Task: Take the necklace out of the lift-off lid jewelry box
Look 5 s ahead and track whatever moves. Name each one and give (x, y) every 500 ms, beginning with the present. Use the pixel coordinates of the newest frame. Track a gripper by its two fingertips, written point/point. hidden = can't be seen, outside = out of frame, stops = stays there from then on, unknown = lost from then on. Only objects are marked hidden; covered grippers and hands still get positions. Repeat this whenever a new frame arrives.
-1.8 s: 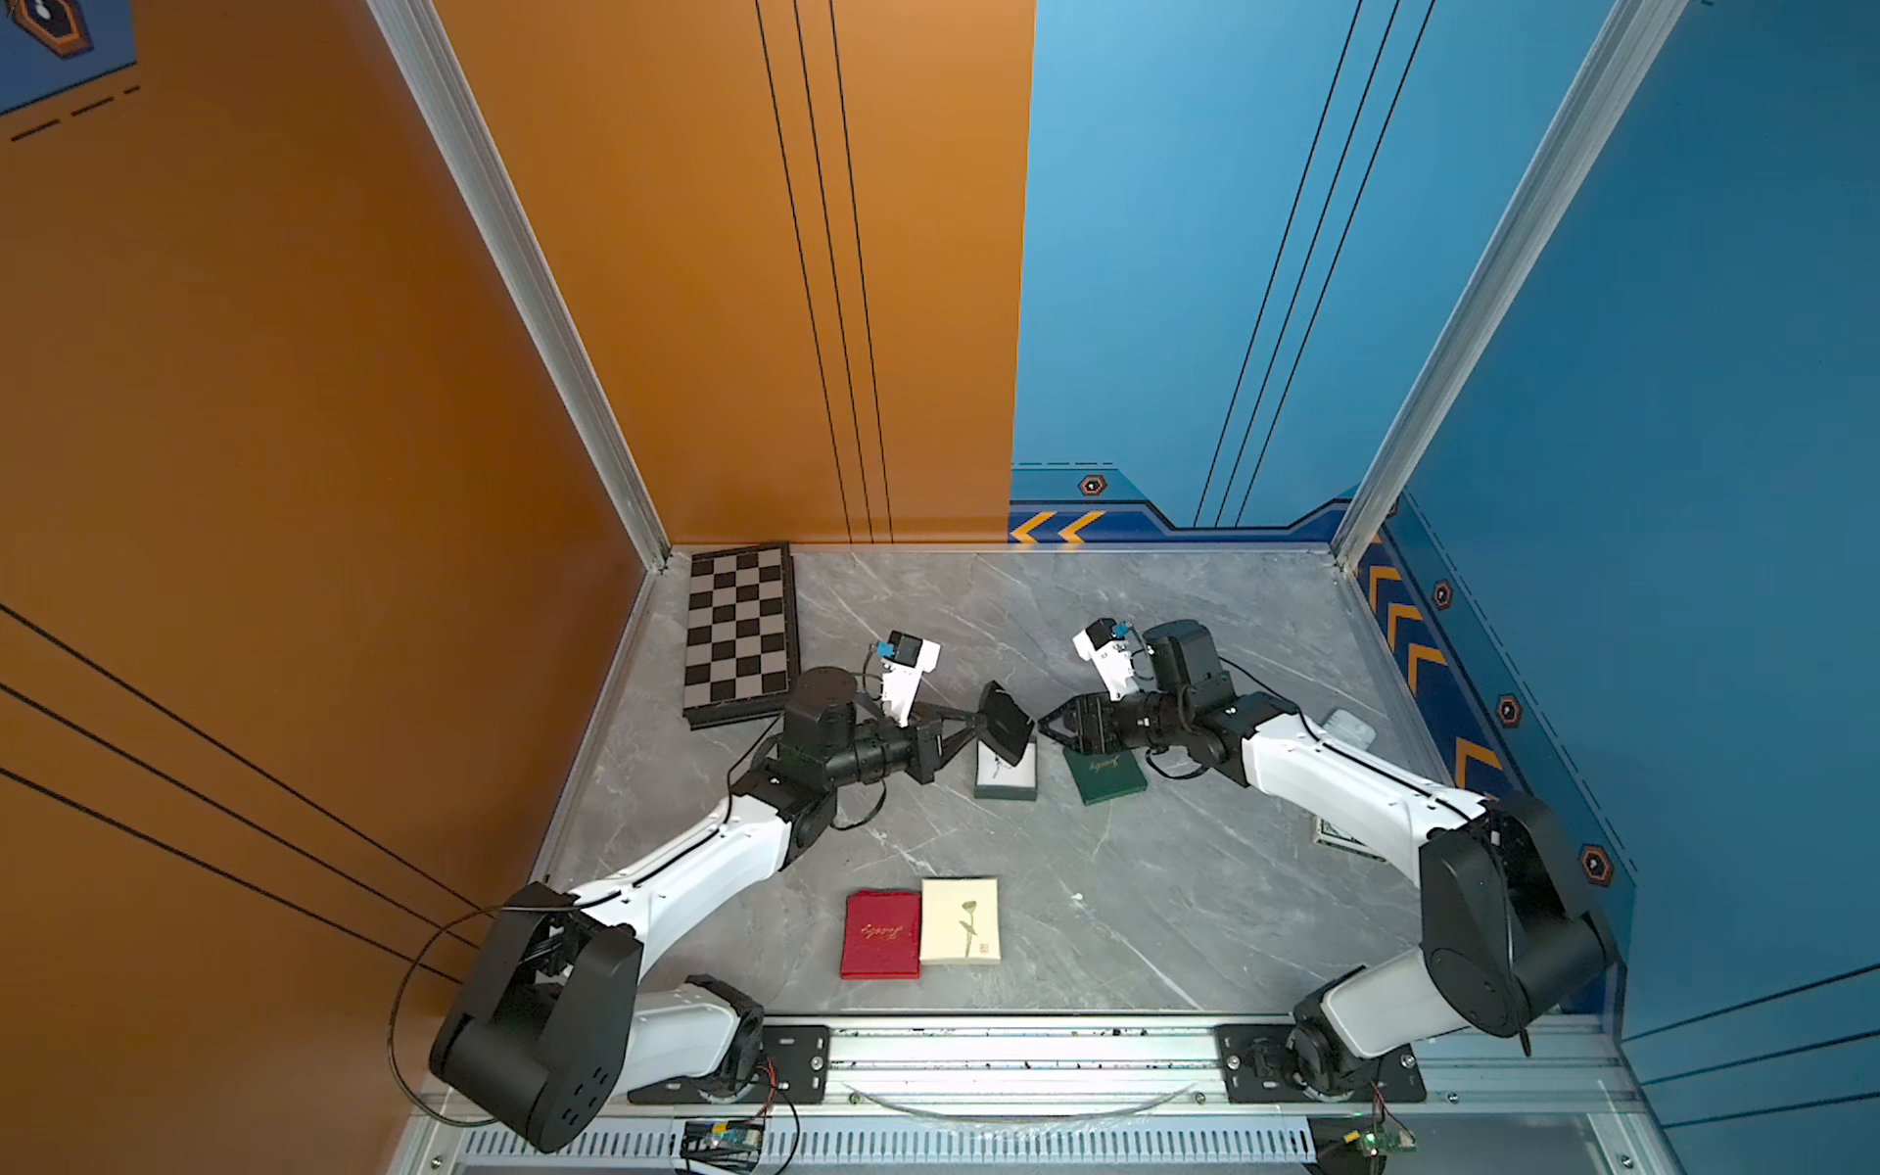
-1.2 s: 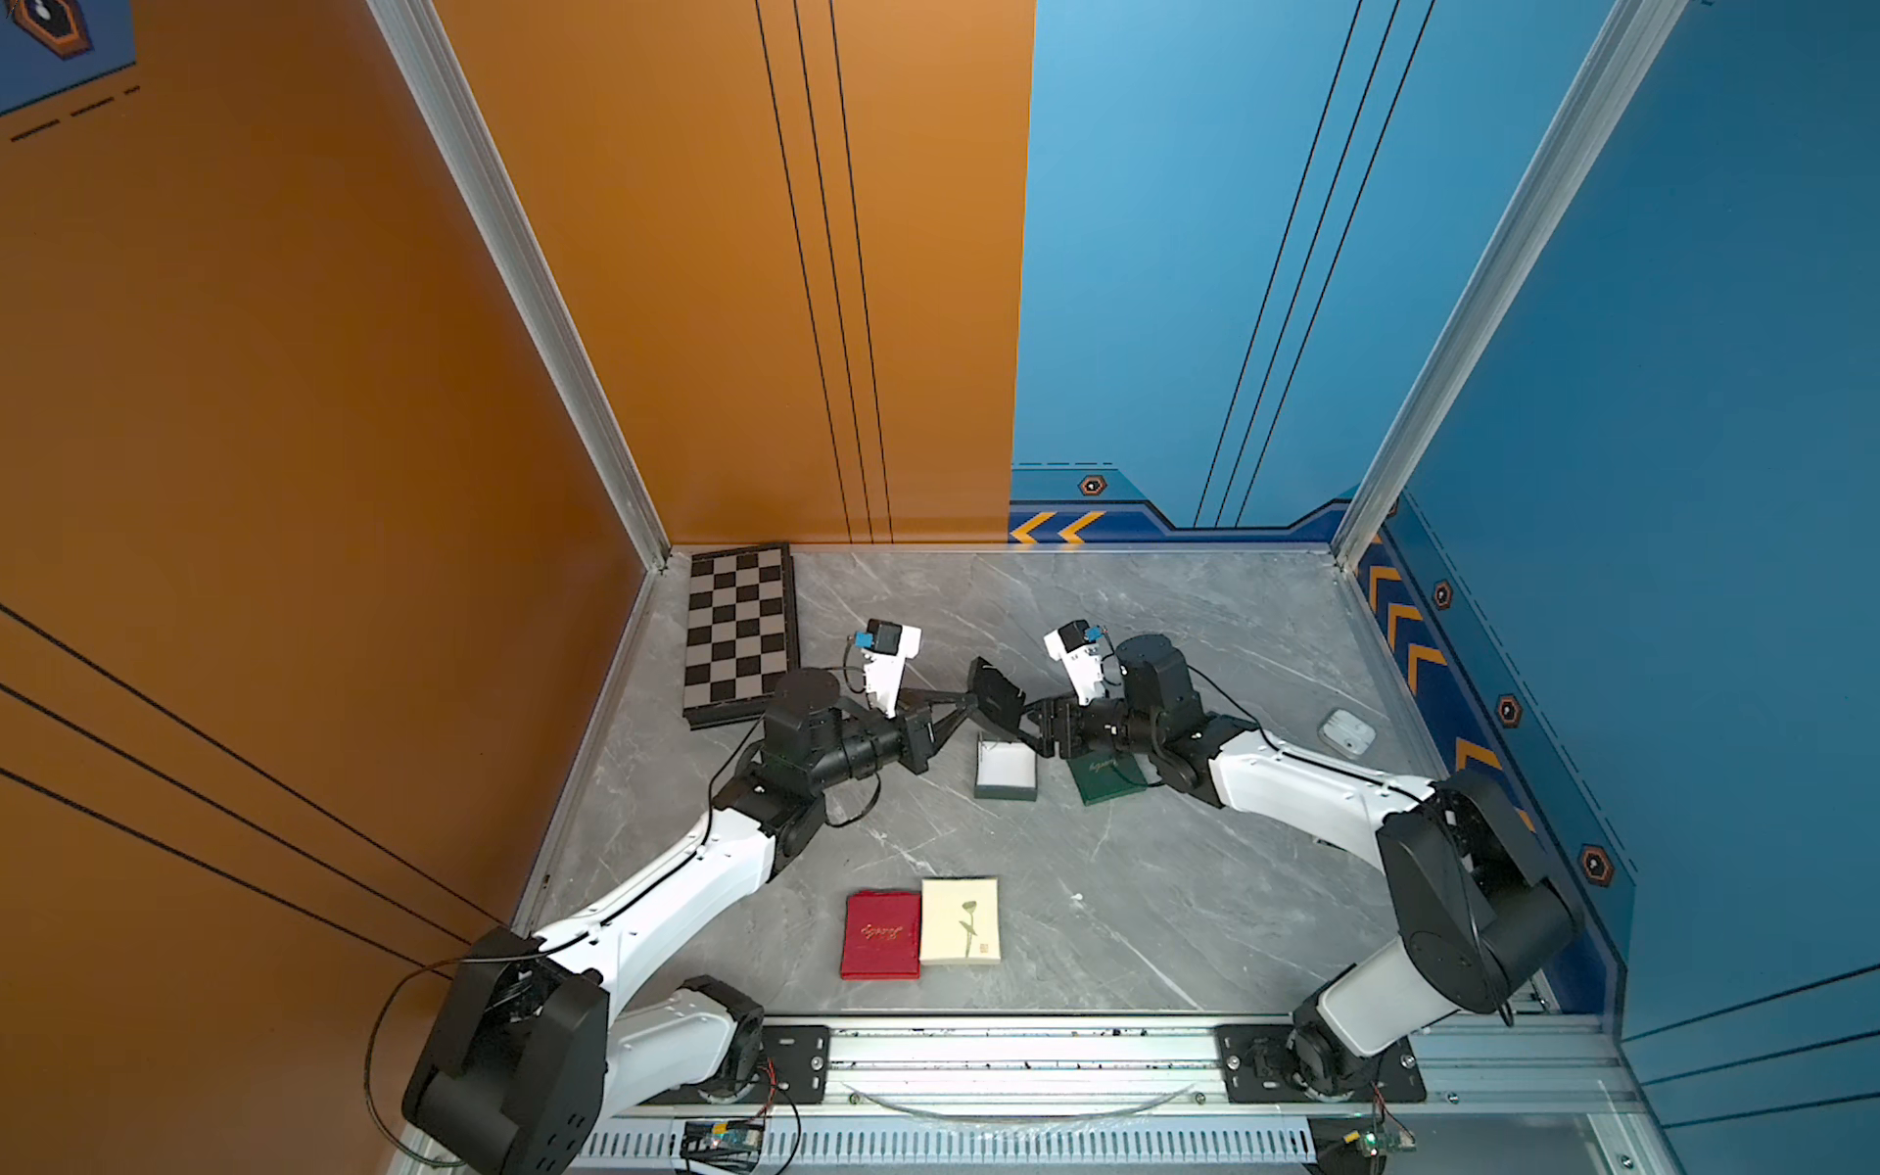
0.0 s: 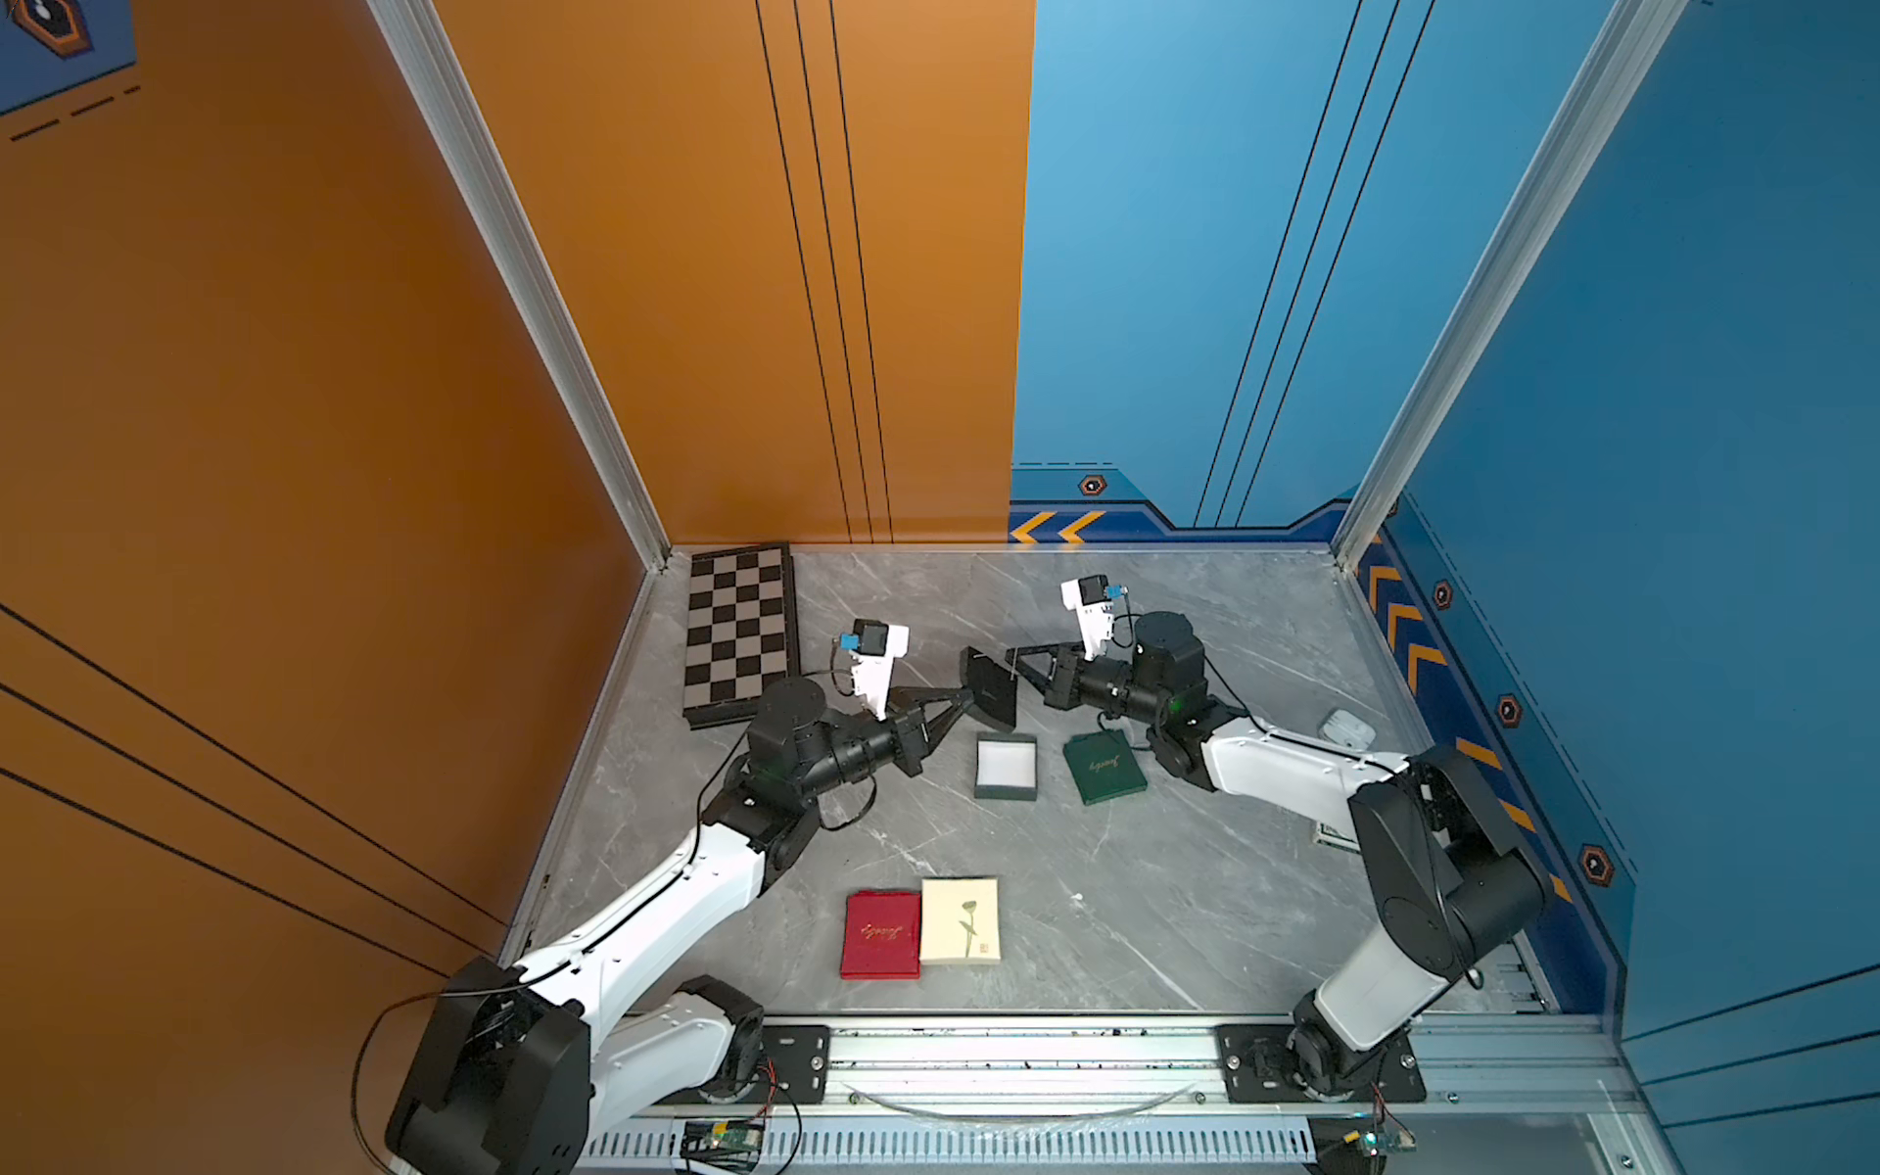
black foam insert: (990, 687) (996, 696) (994, 708) (992, 720) (990, 731) (912, 707) (889, 714) (881, 717) stops
thin silver necklace: (996, 676) (1005, 652) (1004, 637) (1003, 623) (1002, 608) (967, 637) (932, 643) (922, 635) (918, 624) stops
robot's left gripper: (971, 696)/(971, 696) (973, 703)/(974, 704) (979, 727)/(979, 728) (981, 746)/(982, 746) (965, 736)/(965, 737) (888, 715)/(889, 716) (873, 727)/(874, 727) (857, 730)/(858, 730) stops
robot's right gripper: (1009, 655)/(1010, 655) (1015, 618)/(1016, 617) (1020, 575)/(1020, 575) (1022, 540)/(1023, 540) (1008, 553)/(1009, 553) (972, 604)/(972, 604) (938, 614)/(939, 614) (891, 620)/(892, 620) (903, 610)/(904, 610) (920, 585)/(920, 586) (948, 578)/(948, 578)

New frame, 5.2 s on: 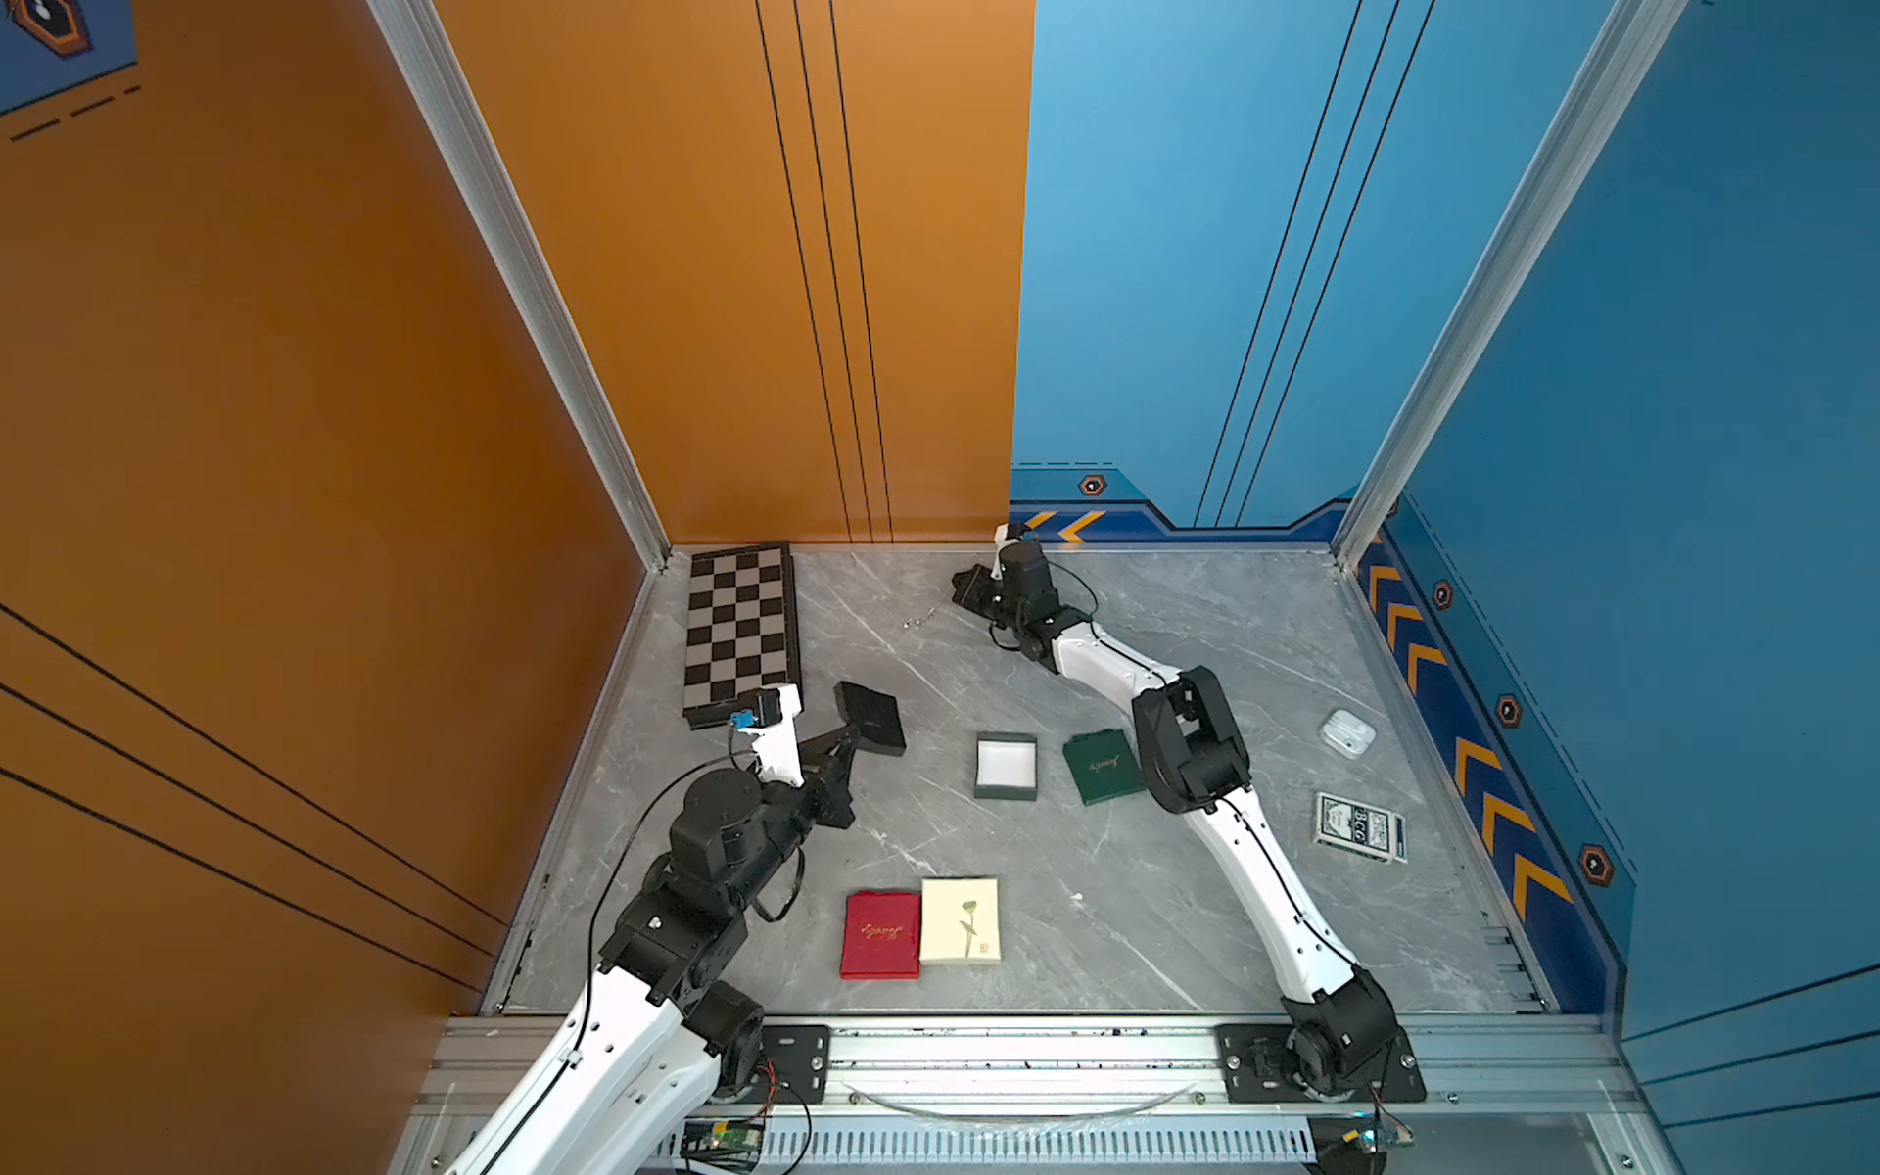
black foam insert: (869, 717) (885, 716) (927, 694) (975, 668) (990, 663) (994, 664) (1000, 692) (1006, 733) (1010, 758) stops
robot's left gripper: (854, 730)/(856, 730) (865, 730)/(866, 730) (914, 711)/(914, 711) (966, 676)/(967, 676) (979, 668)/(980, 668) (979, 668)/(986, 670) (954, 673)/(981, 678) (941, 693)/(969, 696) (966, 715)/(990, 719) (980, 736)/(1001, 740) (987, 746)/(1002, 749)
robot's right gripper: (955, 576)/(956, 577) (966, 578)/(974, 583) (1013, 584)/(1031, 595) (1002, 668)/(1023, 687) (995, 664)/(1006, 677) (1004, 672)/(1005, 673) (1016, 694)/(1017, 694) (1027, 742)/(1028, 743) (1029, 761)/(1030, 761) stops

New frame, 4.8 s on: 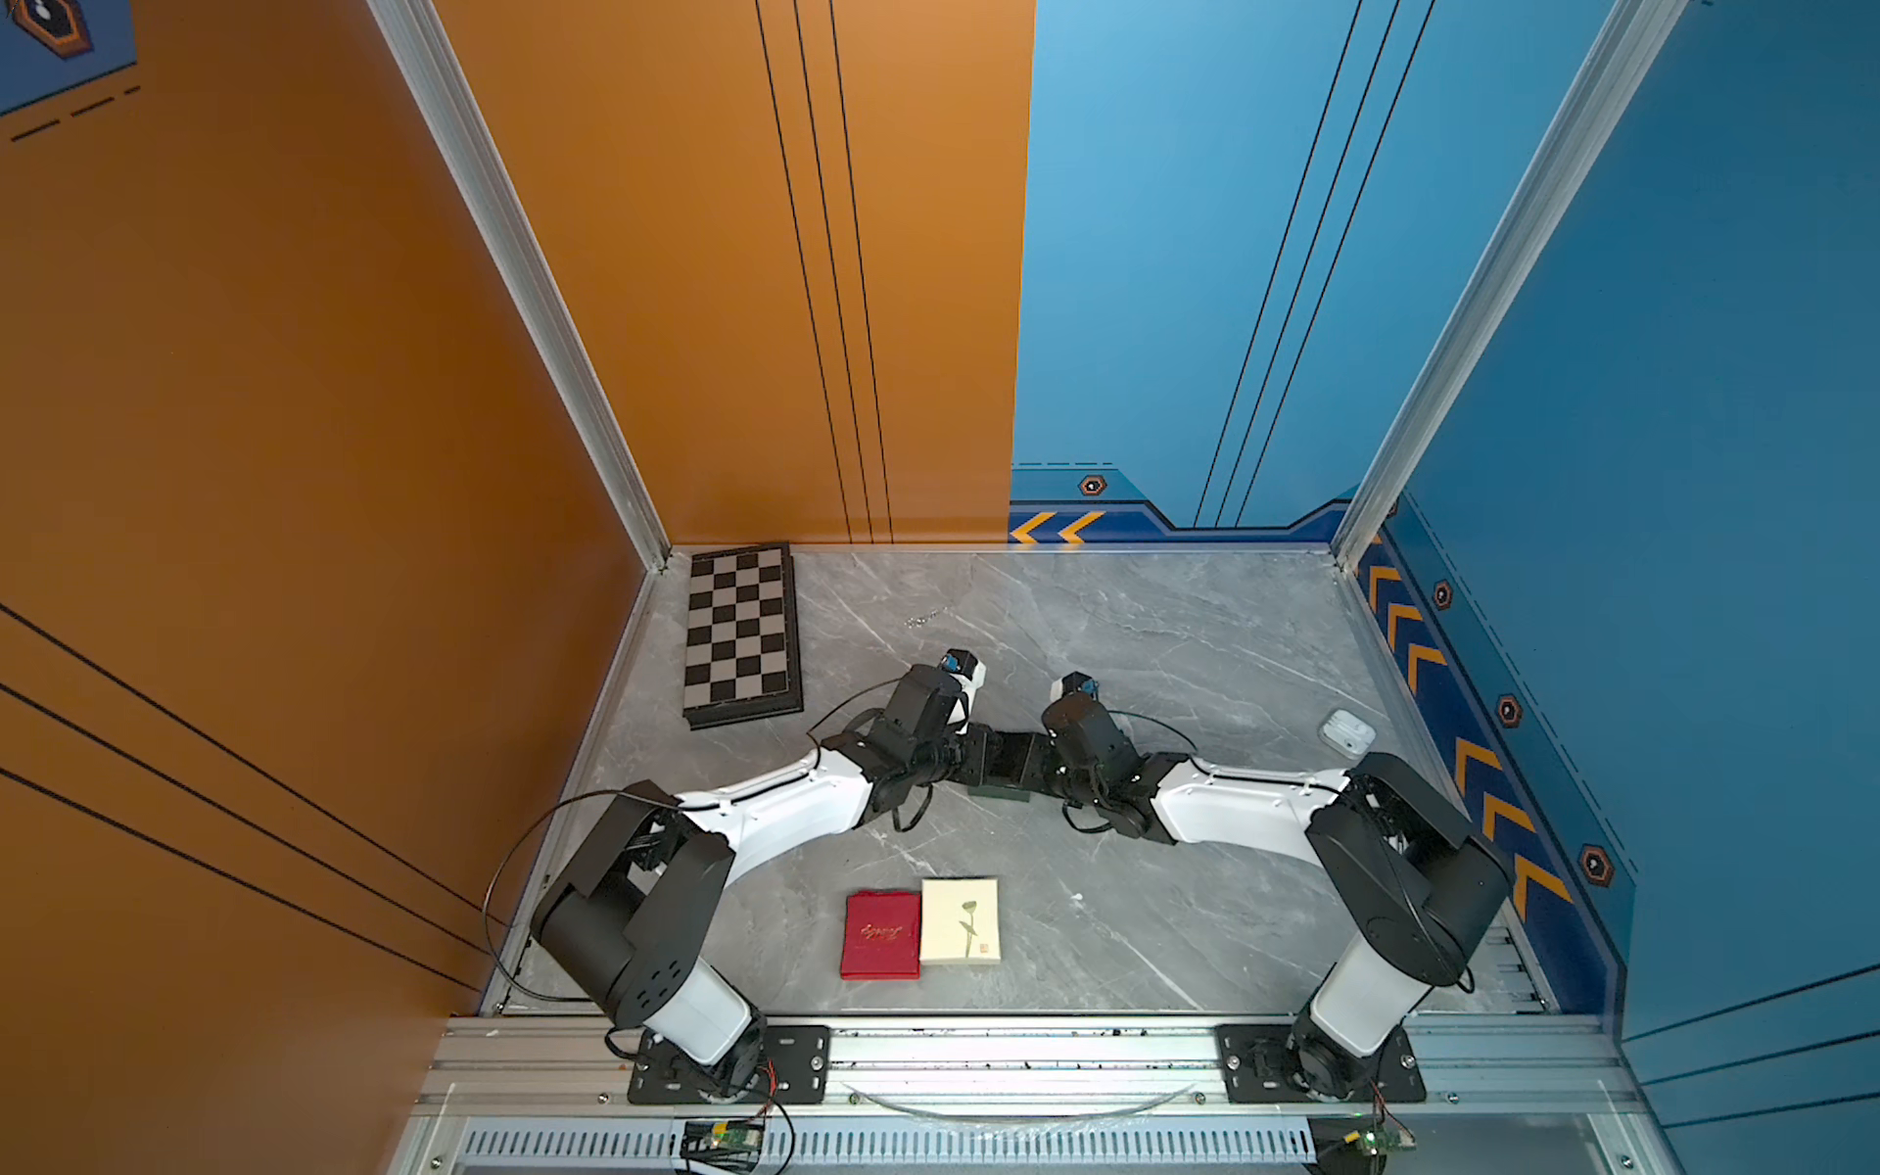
black foam insert: (1007, 758) (1007, 758) (1010, 758) (1013, 758) (1012, 758) (1009, 758) (1003, 758) (1017, 755) (1038, 762) (1046, 778) (1046, 778)
green jewelry box base: (1002, 767) (1002, 767) (1007, 765) (1012, 764) (1013, 764) (1011, 764) (1006, 764) (1018, 759) (1038, 767) (1046, 781) (1046, 781)
robot's left gripper: (984, 741)/(1002, 745) (992, 748)/(1001, 750) (1002, 762)/(1009, 763) (1003, 765)/(1009, 766) (999, 760)/(1007, 761) (964, 737)/(973, 738) (948, 733)/(957, 734) (941, 734)/(951, 735) (929, 725)/(950, 727) stops
robot's right gripper: (1018, 757)/(1019, 757) (1022, 761)/(1023, 761) (1024, 751)/(1025, 751) (1023, 742)/(1037, 745) (1022, 734)/(1036, 737) (1003, 748)/(1015, 749) (1000, 767)/(1010, 768) (1005, 768)/(1013, 767) (1041, 783)/(1049, 781) (1032, 782)/(1047, 777) (1044, 754)/(1078, 746)

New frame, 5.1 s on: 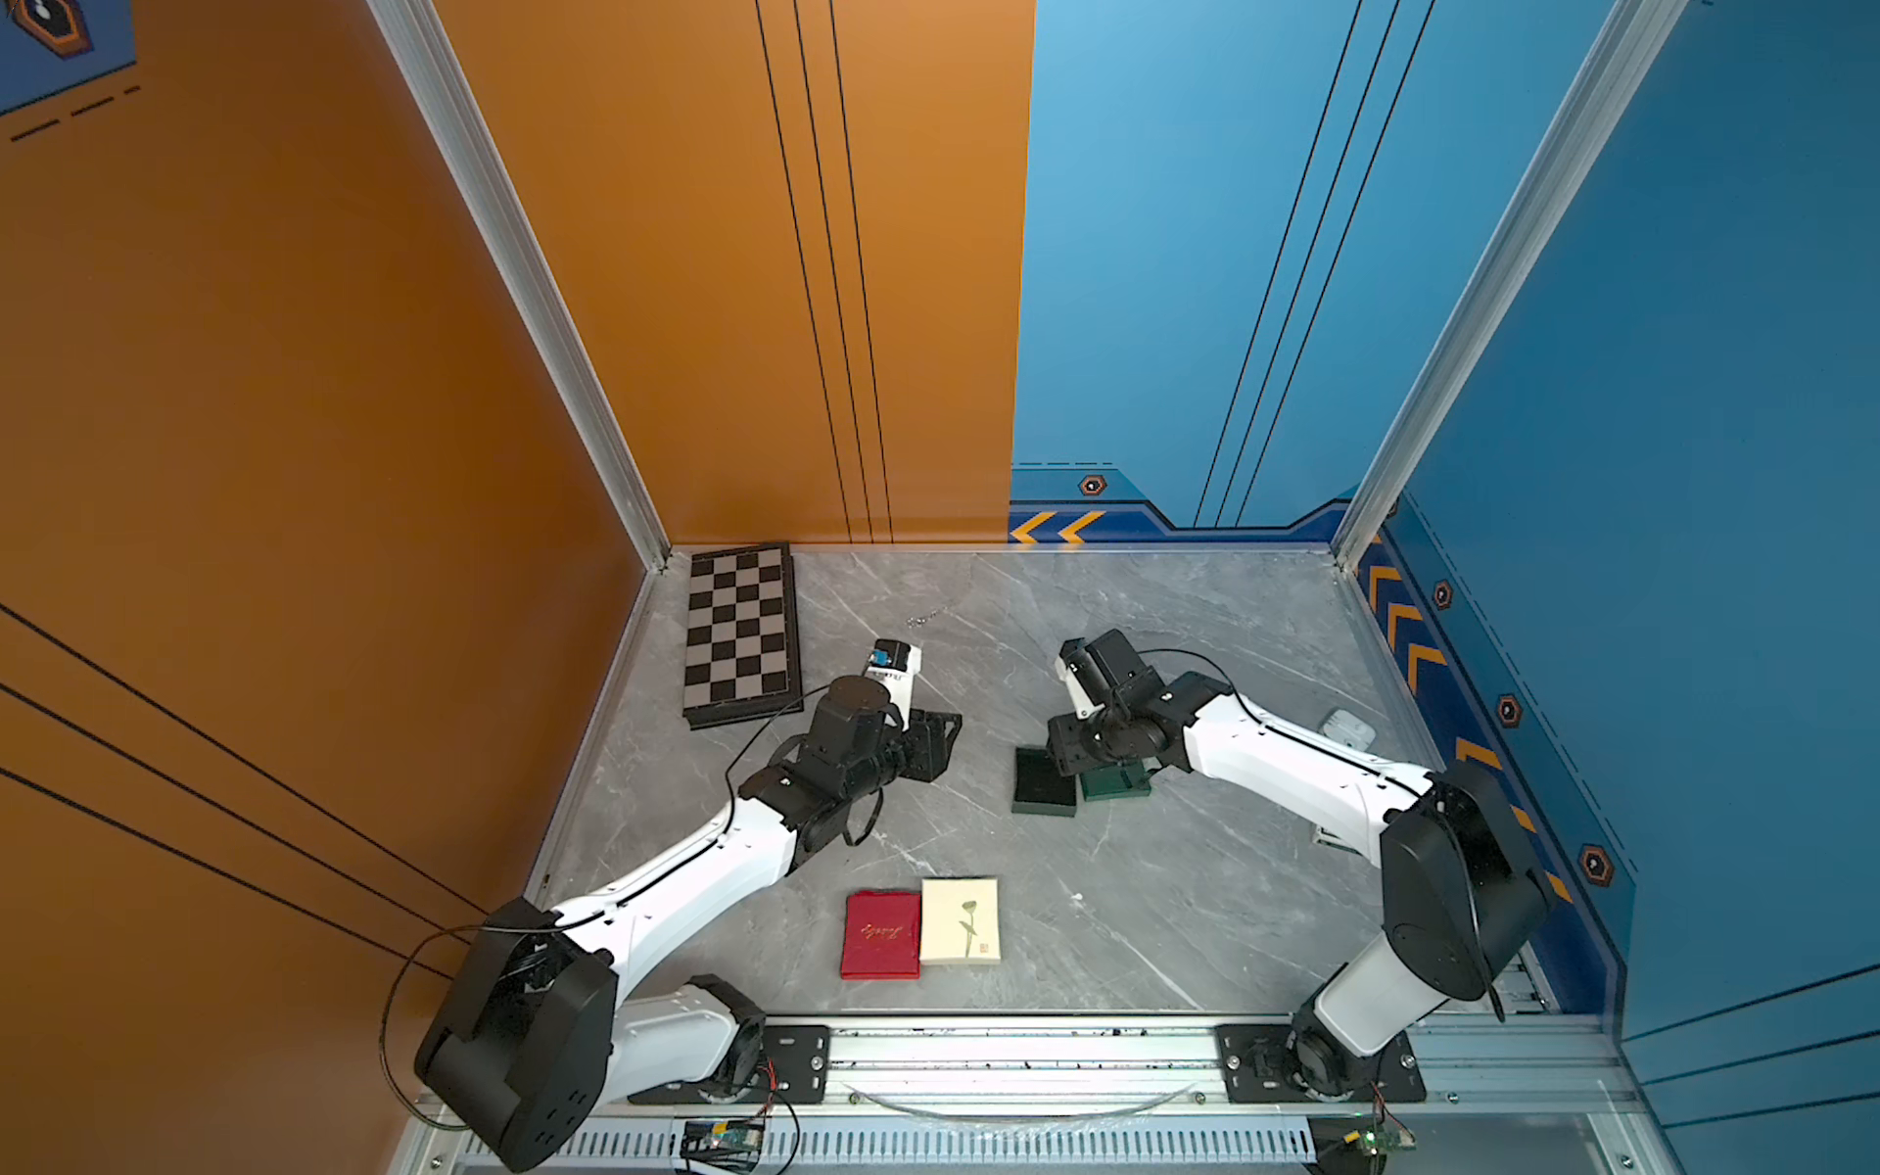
green jewelry box lid: (1110, 764) (1110, 764) (1110, 764) (1110, 764) (1111, 763) (1114, 759) (1117, 750) (1115, 744) (1101, 755) (1063, 761) (1052, 770)
robot's left gripper: (925, 715)/(960, 721) (936, 728)/(969, 733) (962, 758)/(992, 763) (981, 776)/(1008, 781) (992, 783)/(1018, 789) (996, 790)/(1023, 795) (1006, 798)/(1032, 804) (1015, 800)/(1041, 805) (1023, 792)/(1048, 797) (960, 747)/(991, 751) (949, 756)/(982, 761)
robot's right gripper: (1051, 751)/(1087, 743) (1085, 760)/(1137, 752) (1088, 772)/(1141, 764) (1082, 771)/(1141, 760) (1083, 770)/(1143, 760) (1088, 768)/(1143, 759) (1086, 755)/(1142, 748) (1084, 750)/(1141, 742) (1068, 761)/(1124, 751) (1035, 767)/(1090, 751) (1020, 781)/(1074, 760)

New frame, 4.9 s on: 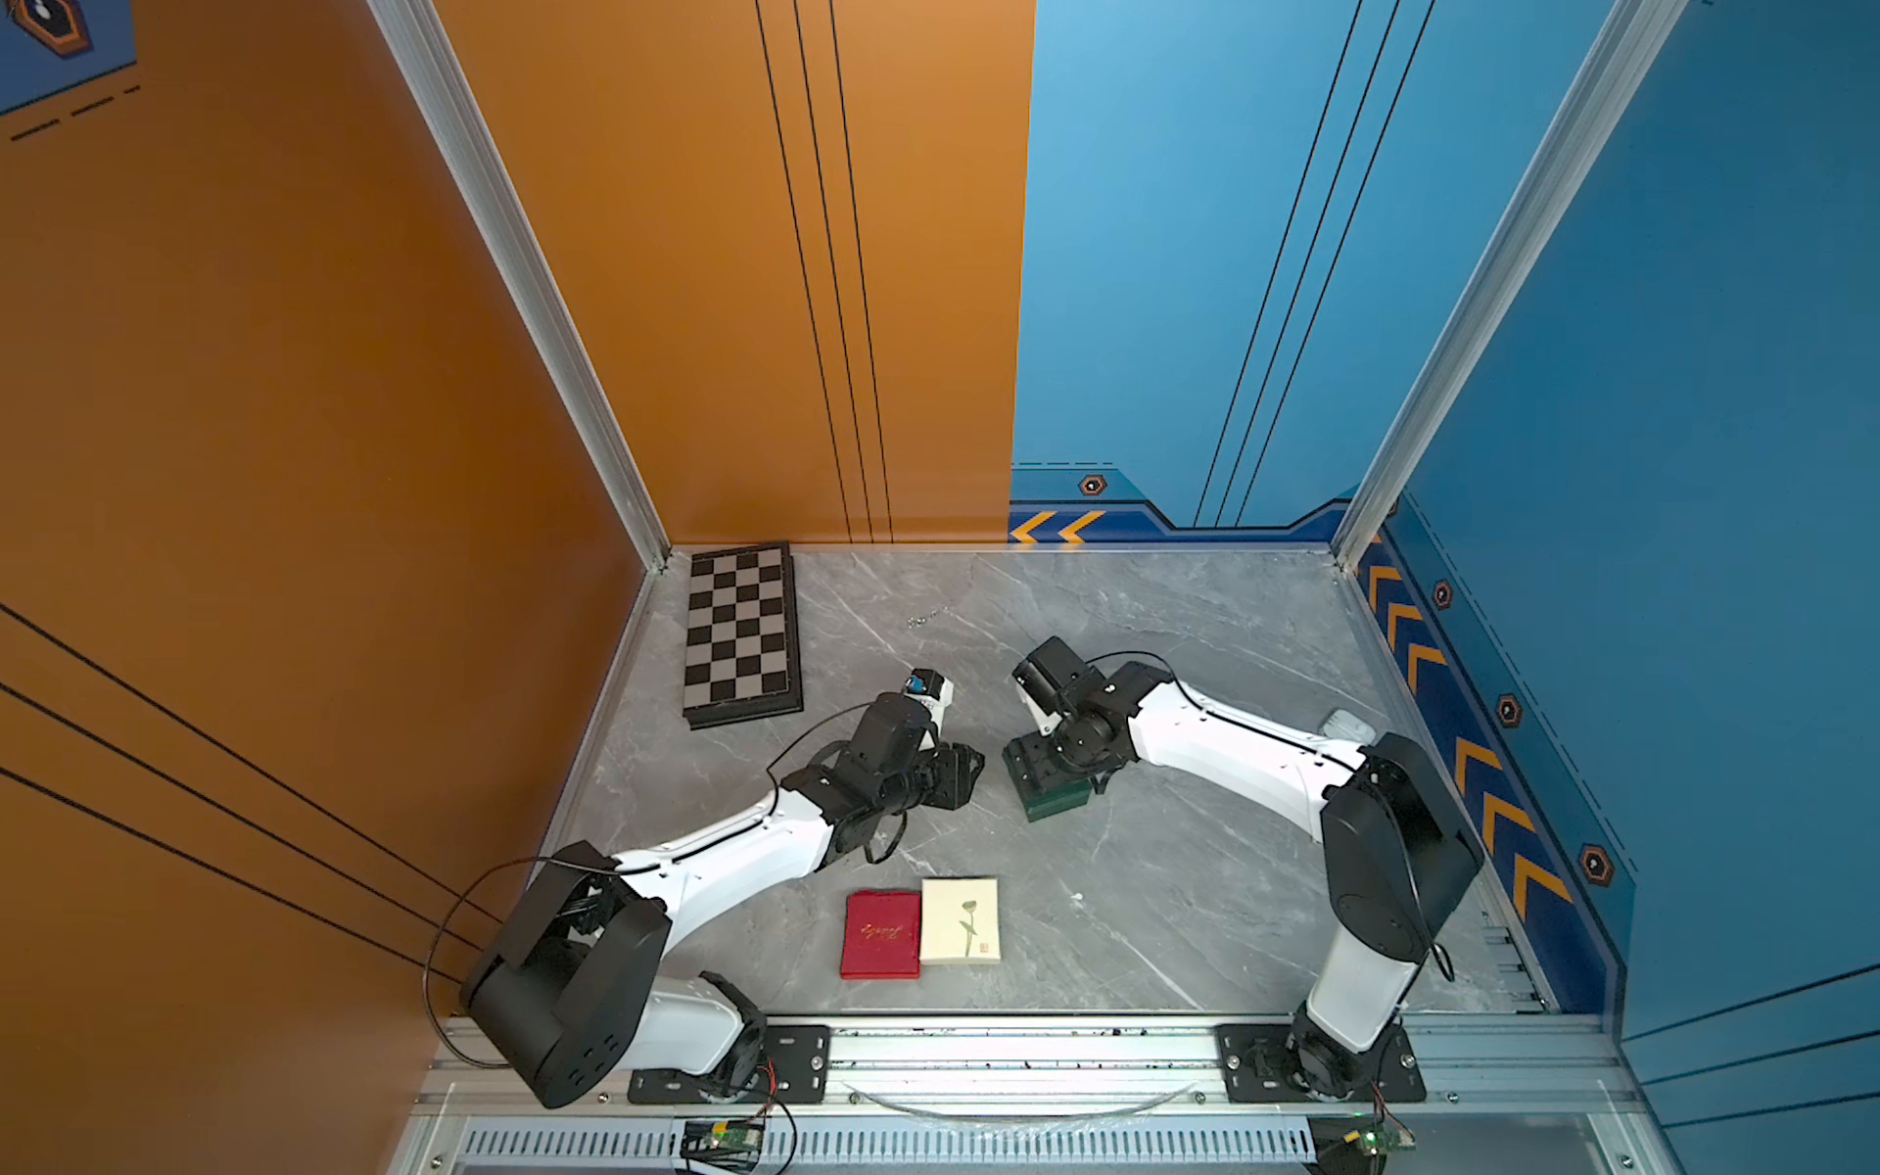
green jewelry box base: (1052, 784) (1052, 784) (1052, 784) (1052, 784) (1052, 784) (1052, 784) (1052, 784) (1081, 749) (1106, 725) (1122, 716) (1125, 711)
green jewelry box lid: (1052, 770) (1054, 770) (1052, 770) (1052, 772) (1052, 775) (1052, 775) (1052, 775) (1081, 742) (1106, 719) (1122, 710) (1125, 705)
robot's left gripper: (949, 756)/(982, 761) (948, 756)/(980, 760) (948, 755)/(980, 760) (948, 755)/(980, 760) (947, 755)/(980, 760) (946, 754)/(979, 759) (941, 752)/(978, 757) (925, 745)/(968, 749) (907, 743)/(952, 746) stops
robot's right gripper: (1021, 779)/(1075, 759) (1025, 780)/(1079, 758) (1023, 778)/(1077, 756) (1023, 781)/(1077, 759) (1024, 783)/(1077, 761) (1024, 788)/(1077, 765) (1024, 789)/(1077, 769) (1054, 746)/(1108, 735) (1098, 717)/(1153, 711) stops

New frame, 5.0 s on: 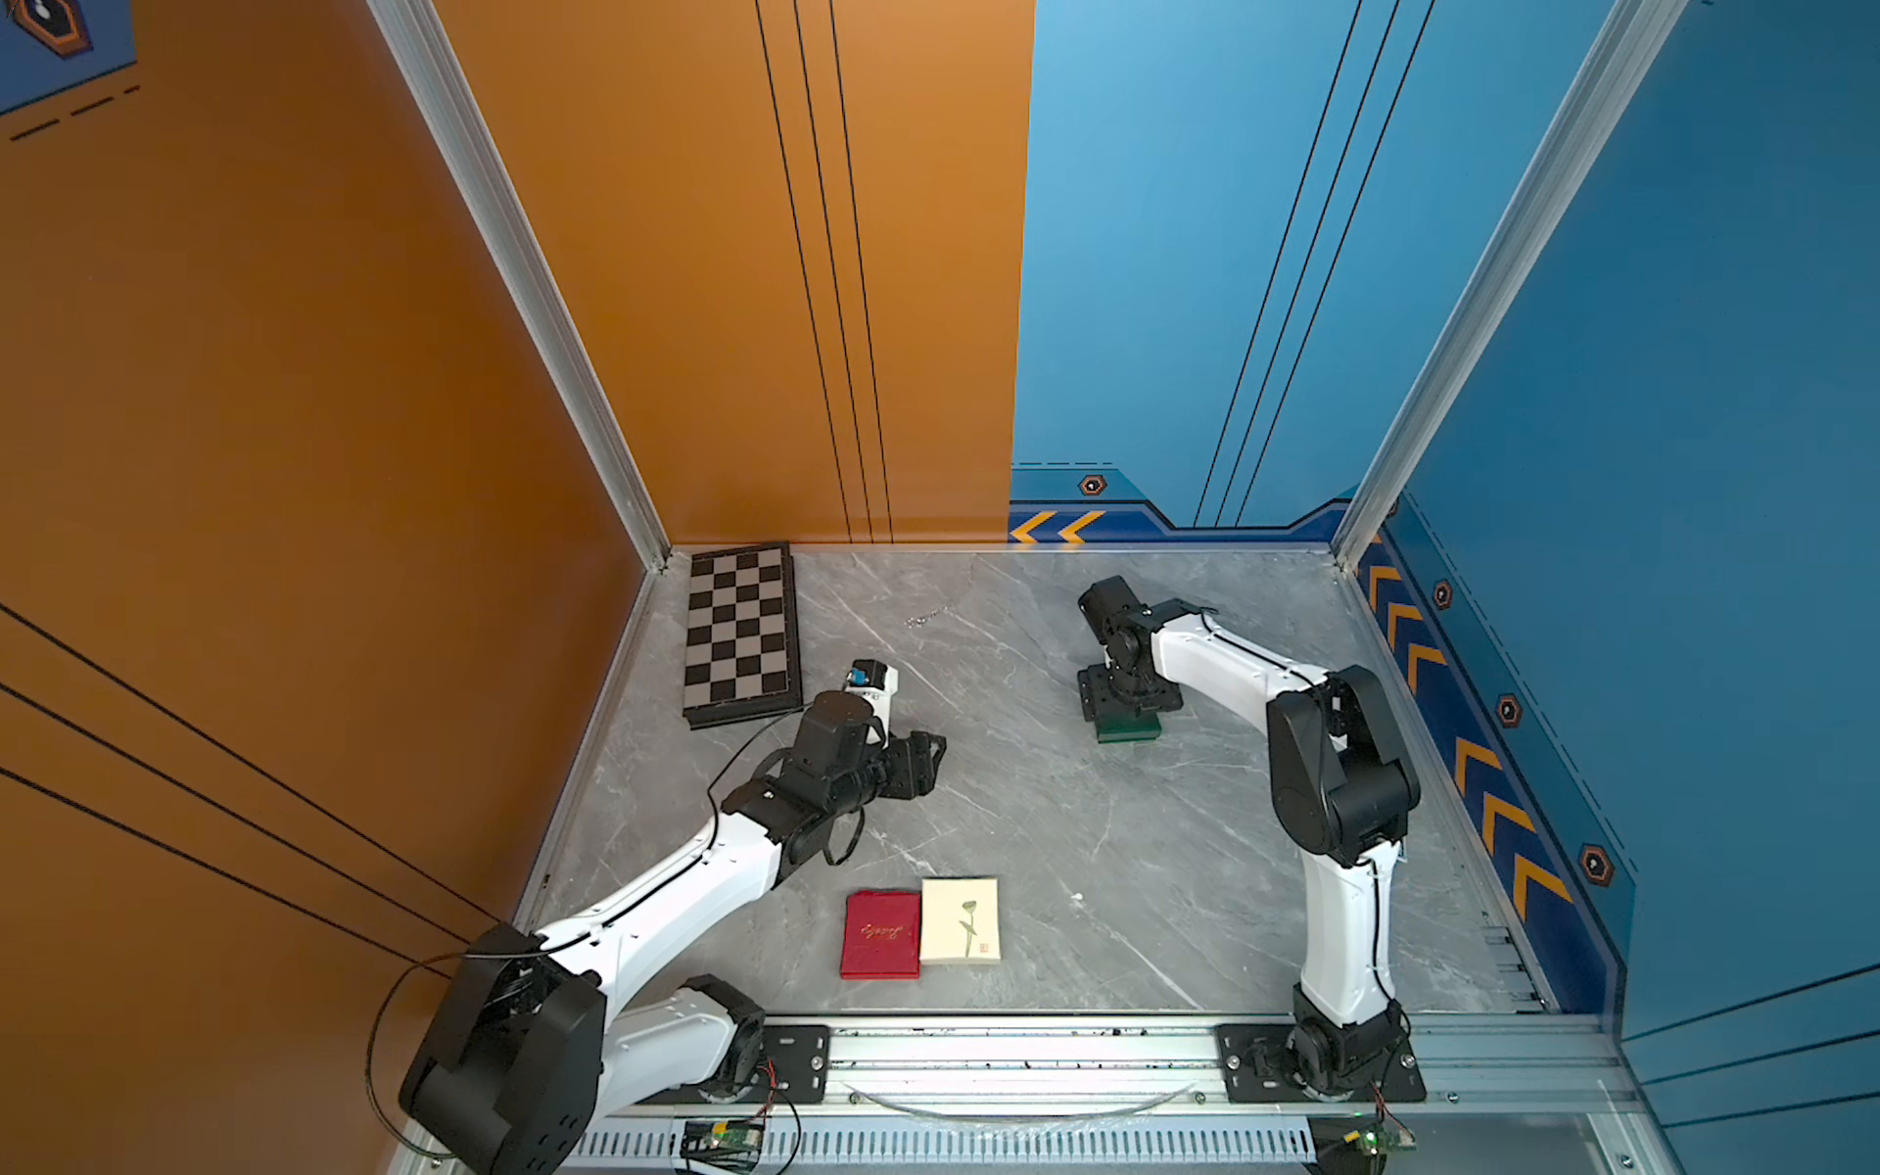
robot's left gripper: (897, 741)/(943, 744) (891, 740)/(938, 742) (888, 741)/(936, 743) (884, 742)/(934, 744) (875, 755)/(927, 757) (849, 779)/(903, 772) (831, 776)/(884, 764) stops
robot's right gripper: (1095, 713)/(1150, 706) (1090, 708)/(1146, 701) (1082, 714)/(1141, 709) (1080, 711)/(1145, 707) (1065, 704)/(1134, 696) (983, 823)/(1052, 798) (943, 880)/(1015, 850) (926, 932)/(999, 898) stops

